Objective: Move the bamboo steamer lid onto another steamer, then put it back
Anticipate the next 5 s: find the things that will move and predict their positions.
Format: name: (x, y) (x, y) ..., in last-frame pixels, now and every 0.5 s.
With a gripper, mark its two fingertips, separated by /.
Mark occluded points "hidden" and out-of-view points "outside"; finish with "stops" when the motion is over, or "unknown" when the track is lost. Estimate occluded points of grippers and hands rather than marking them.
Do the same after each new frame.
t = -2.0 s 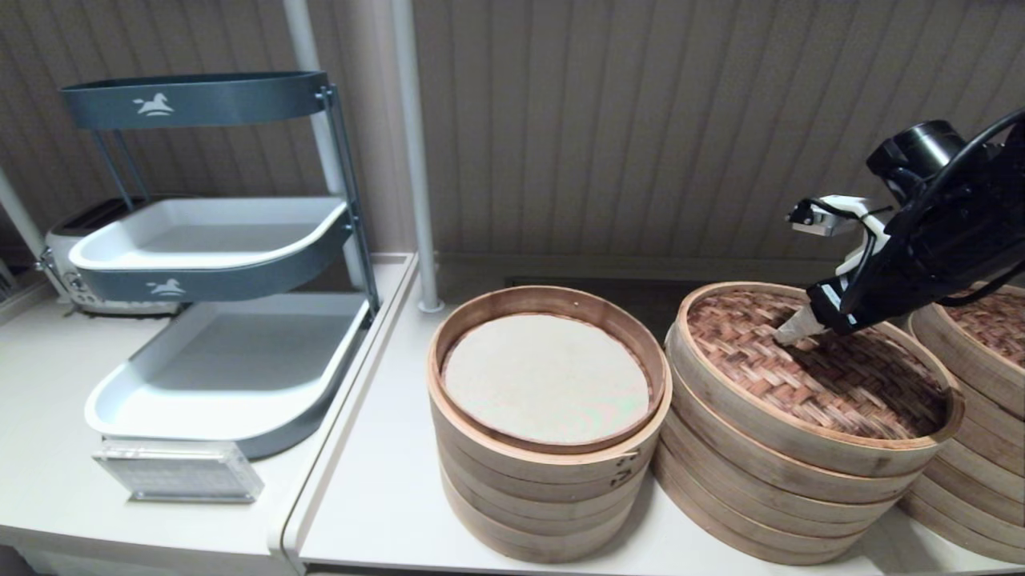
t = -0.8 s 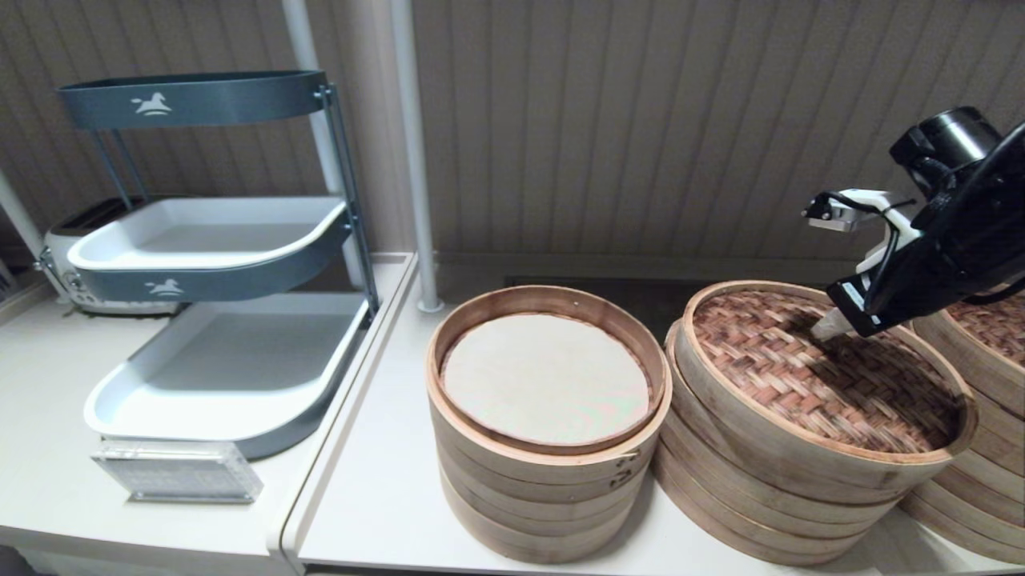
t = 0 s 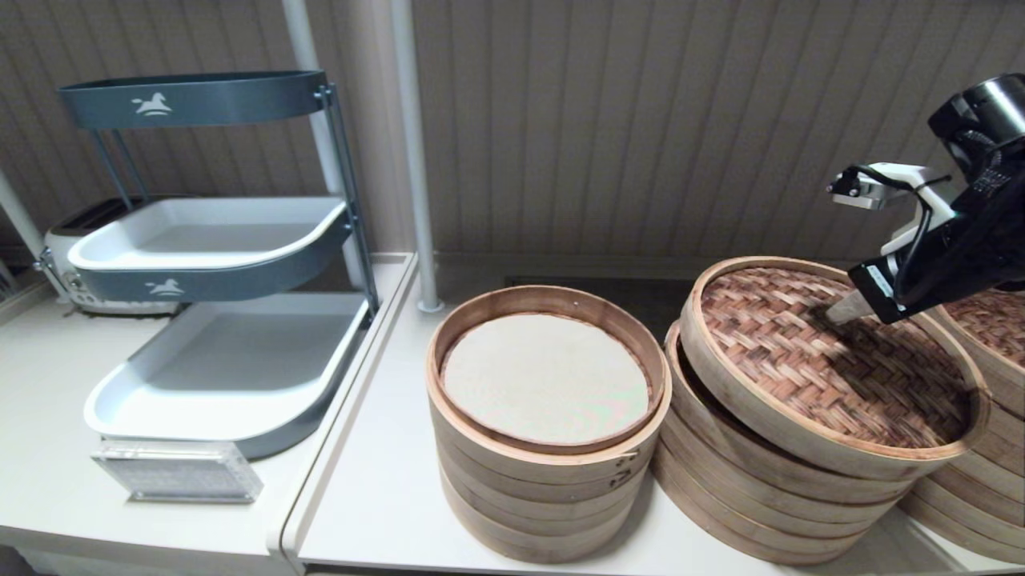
woven bamboo steamer lid: (834, 368) (833, 357) (815, 351) (794, 342) (767, 335) (744, 332) (723, 332) (699, 331) (674, 325) (649, 319) (628, 321)
robot's right gripper: (831, 315)/(833, 314) (827, 302)/(830, 301) (811, 294)/(813, 293) (783, 285)/(785, 284) (759, 279)/(761, 278) (737, 274)/(739, 273) (715, 276)/(717, 274) (691, 276)/(693, 275) (669, 270)/(671, 269) (644, 270)/(646, 269) (627, 267)/(629, 266)

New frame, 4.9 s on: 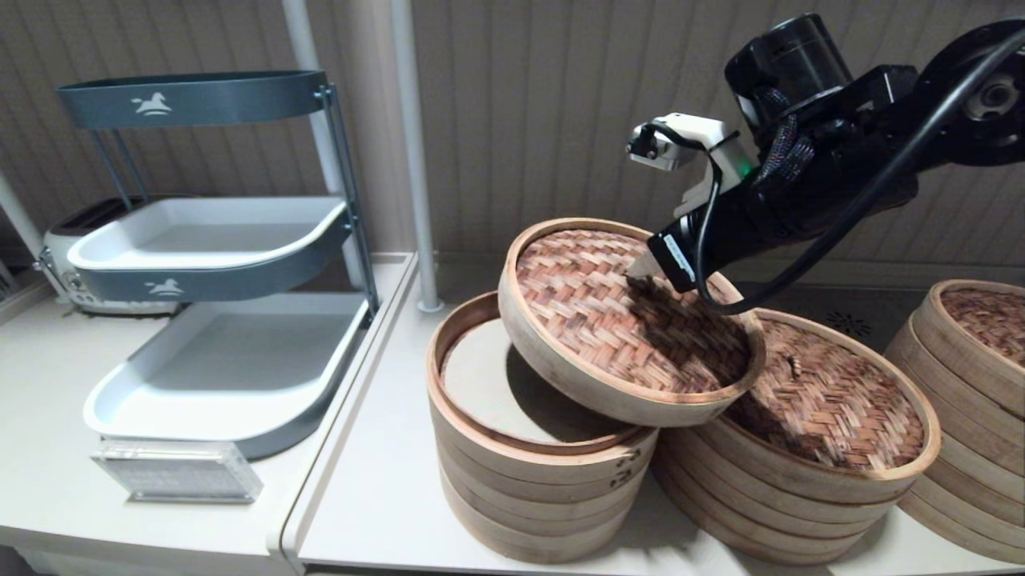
woven bamboo steamer lid: (633, 322) (615, 320) (597, 315) (581, 312) (574, 321) (567, 331) (561, 341) (557, 347) (554, 354) stops
robot's right gripper: (631, 268)/(633, 266) (611, 267)/(613, 265) (596, 261)/(598, 260) (580, 259)/(583, 257) (573, 264)/(575, 263) (562, 273)/(564, 272) (555, 283)/(557, 281) (549, 289)/(551, 287) (544, 297)/(546, 295) (540, 304)/(541, 302) (540, 309)/(542, 307)

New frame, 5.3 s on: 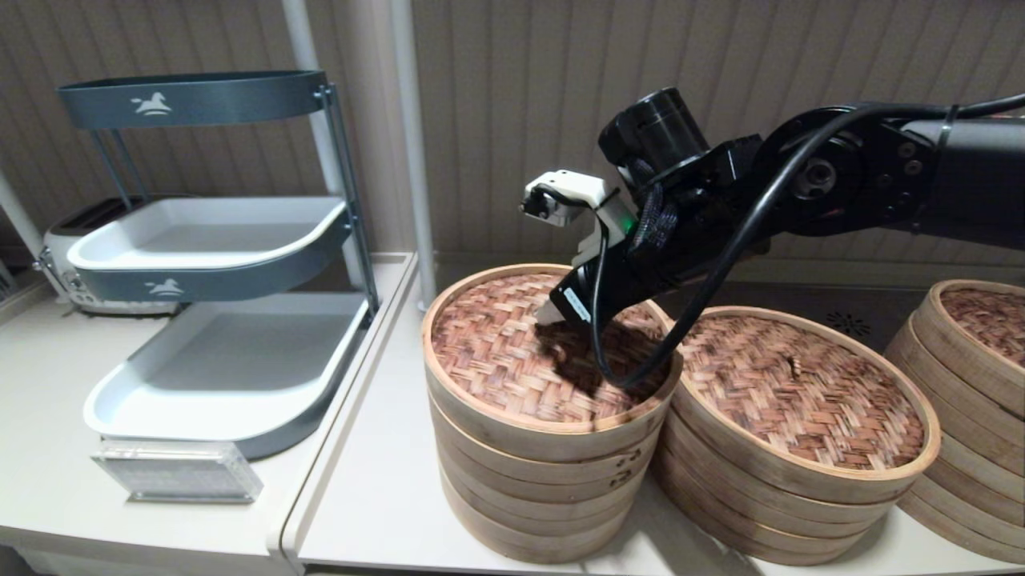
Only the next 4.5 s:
robot's right gripper: (537, 315)/(546, 306) (527, 321)/(562, 284) (590, 277)/(639, 232) (798, 256)/(801, 253) (994, 322)/(997, 320) outside outside outside outside outside

